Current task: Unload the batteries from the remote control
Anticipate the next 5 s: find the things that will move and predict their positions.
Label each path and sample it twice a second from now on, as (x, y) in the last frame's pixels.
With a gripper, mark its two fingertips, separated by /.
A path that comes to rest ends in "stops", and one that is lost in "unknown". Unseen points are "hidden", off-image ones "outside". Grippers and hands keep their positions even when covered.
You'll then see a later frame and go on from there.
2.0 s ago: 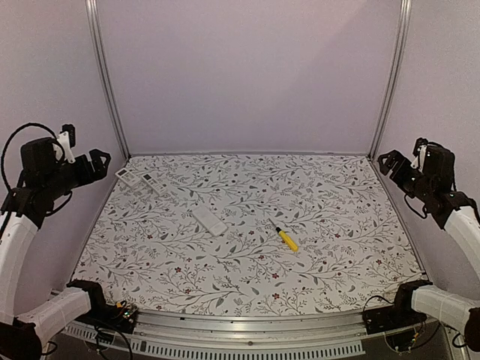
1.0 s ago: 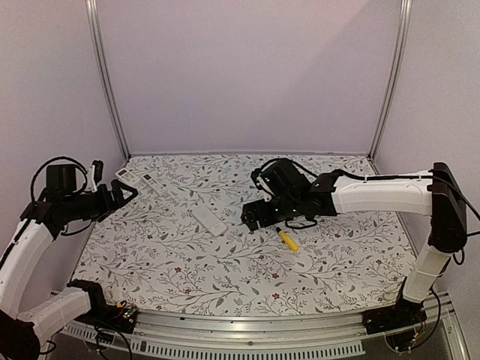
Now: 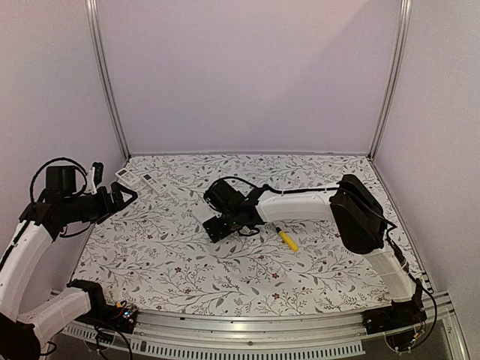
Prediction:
white remote control: (209, 220) (209, 220) (210, 221) (216, 224) (220, 224) (221, 227) (218, 229) (212, 225) (208, 222) stops
robot's left gripper: (119, 207)/(137, 195) (120, 207)/(137, 195) (121, 207)/(138, 195) (145, 215)/(158, 203) (183, 222)/(196, 208) (206, 228)/(217, 214) (209, 221)/(212, 216) (204, 219)/(205, 217) (196, 210)/(197, 207) stops
robot's right gripper: (209, 232)/(230, 220) (209, 233)/(227, 222) (211, 231)/(223, 223) (217, 237)/(231, 229) (222, 240)/(237, 230) (227, 239)/(240, 227) (223, 247)/(236, 233) (219, 245)/(247, 227) (231, 225)/(254, 232) (220, 230)/(235, 236) (227, 234)/(233, 237)

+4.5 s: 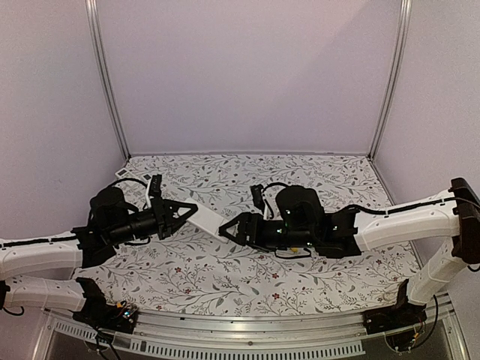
white remote control: (206, 220) (207, 221) (208, 222) (208, 223) (208, 223) (207, 223) (207, 222) (207, 223) (207, 224) (206, 228) (205, 229)
white battery cover: (223, 232) (224, 233) (224, 234) (224, 235) (224, 235) (224, 235) (224, 235) (225, 237) (228, 239) (235, 245) (274, 276)
robot's right gripper: (220, 230)/(236, 236) (226, 233)/(232, 236) (229, 235)/(233, 237) (230, 236)/(231, 237) (226, 232)/(237, 239) (222, 232)/(229, 237) (226, 231)/(230, 236) (227, 233)/(231, 237) (230, 234)/(232, 236) (234, 232)/(236, 234) (234, 235)/(236, 236)

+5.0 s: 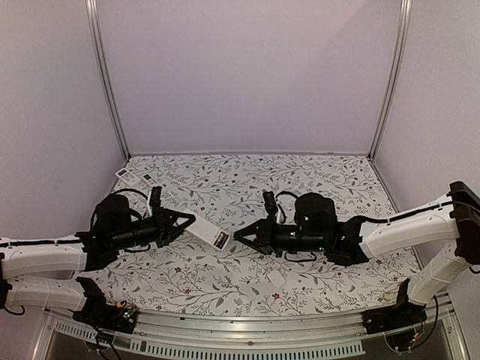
white remote control: (205, 229) (215, 243) (225, 257) (228, 261) stops
yellow-handled screwdriver: hidden hidden (284, 236) (284, 236) (284, 236) (284, 236) (284, 236) (285, 234) (274, 230) (246, 230) (241, 237)
copper and black battery: (220, 238) (226, 253) (232, 268) (235, 273) stops
dark blue battery: (223, 241) (228, 256) (233, 271) (236, 276) stops
robot's left gripper: (193, 220)/(194, 218) (209, 227)/(211, 225) (222, 242)/(225, 241) (219, 247)/(230, 246) (198, 232)/(220, 230) (179, 228)/(199, 221) (180, 235)/(199, 226) (182, 235)/(200, 226) (193, 220)/(204, 214) (219, 217)/(221, 217) (223, 219)/(224, 219)
robot's right gripper: (235, 235)/(237, 236) (263, 225)/(269, 227) (289, 230)/(297, 231) (293, 234)/(301, 235) (296, 239)/(309, 240) (283, 241)/(297, 238) (286, 245)/(295, 241) (289, 244)/(293, 242) (277, 229)/(281, 228) (255, 244)/(256, 243) (251, 250)/(252, 248)

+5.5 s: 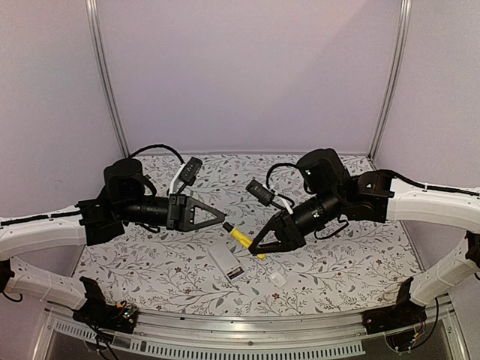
yellow-handled screwdriver: (241, 237) (233, 206) (230, 199) (229, 197) (231, 200) (232, 200) (243, 223) (257, 254) (263, 269) stops
robot's left gripper: (224, 217)/(224, 217) (211, 191)/(211, 191) (206, 186)/(206, 186) (203, 183)/(203, 183) (207, 186)/(207, 186) (207, 186)/(207, 186) (210, 204)/(213, 196) (201, 253)/(214, 246) (205, 258)/(214, 252) (207, 259)/(216, 254) (208, 264)/(216, 260)
robot's right gripper: (251, 250)/(252, 247) (276, 211)/(284, 208) (249, 205)/(256, 207) (241, 204)/(245, 205) (235, 199)/(238, 200) (234, 201)/(235, 201) (250, 208)/(252, 209) (267, 256)/(271, 255) (259, 268)/(264, 267) stops

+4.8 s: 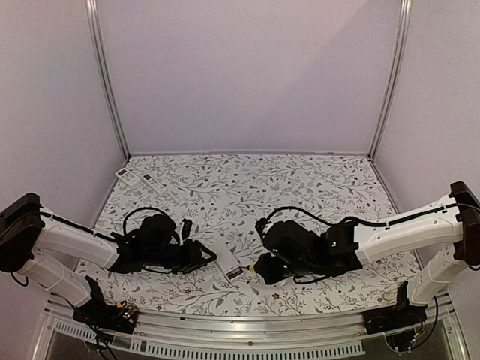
yellow-handled screwdriver: (261, 269) (262, 268) (260, 269) (259, 269) (262, 270) (265, 269) (254, 266) (273, 264) (272, 268) (272, 268) (270, 265)
robot's left gripper: (208, 262)/(216, 257) (212, 266)/(219, 262) (214, 267)/(221, 264) (217, 269)/(223, 266) (223, 268)/(224, 267) (224, 268)/(225, 267) (227, 268)/(228, 267) stops
robot's right gripper: (256, 268)/(260, 267) (257, 267)/(262, 266) (256, 269)/(260, 267) (255, 270)/(259, 268) (260, 271)/(264, 271) (261, 270)/(265, 270) (254, 266)/(257, 267) (270, 263)/(274, 263) (270, 268)/(274, 268) (269, 269)/(273, 269) (269, 264)/(273, 264)

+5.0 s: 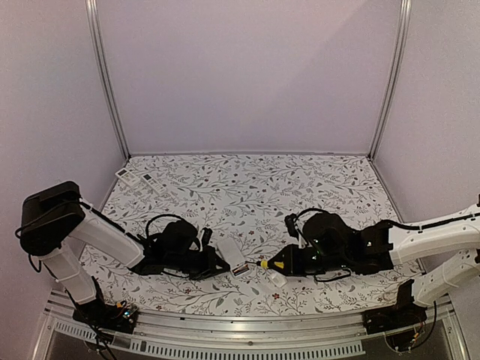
white remote control: (233, 257) (233, 257) (233, 257) (231, 257) (223, 256) (223, 256) (222, 256) (223, 255) (226, 256) (229, 257) (232, 254)
yellow-handled screwdriver: (270, 265) (270, 269) (266, 271) (262, 268) (253, 267) (262, 261) (271, 255) (277, 253) (266, 270) (263, 262) (254, 251)
copper and black battery: (240, 268) (240, 268) (240, 267) (238, 266) (232, 265) (235, 270) (238, 274) (240, 277) (240, 277) (240, 277) (257, 276)
dark blue battery: (241, 272) (241, 272) (242, 270) (242, 267) (242, 258) (242, 258) (242, 257) (242, 255) (238, 246) (234, 243) hidden
robot's left gripper: (228, 268)/(229, 268) (229, 268)/(229, 268) (229, 268)/(230, 268) (229, 269)/(230, 268) (228, 271)/(229, 270) (214, 260)/(227, 255) (215, 234)/(234, 235) (217, 243)/(235, 247) (208, 258)/(225, 260) (215, 265)/(232, 267) (233, 264)/(250, 264)
robot's right gripper: (269, 264)/(273, 265) (268, 269)/(272, 269) (265, 270)/(269, 270) (261, 267)/(265, 268) (250, 268)/(254, 268) (260, 256)/(264, 256) (277, 251)/(281, 251) (277, 252)/(281, 252) (264, 270)/(268, 270) (261, 262)/(265, 262) (240, 246)/(245, 246)

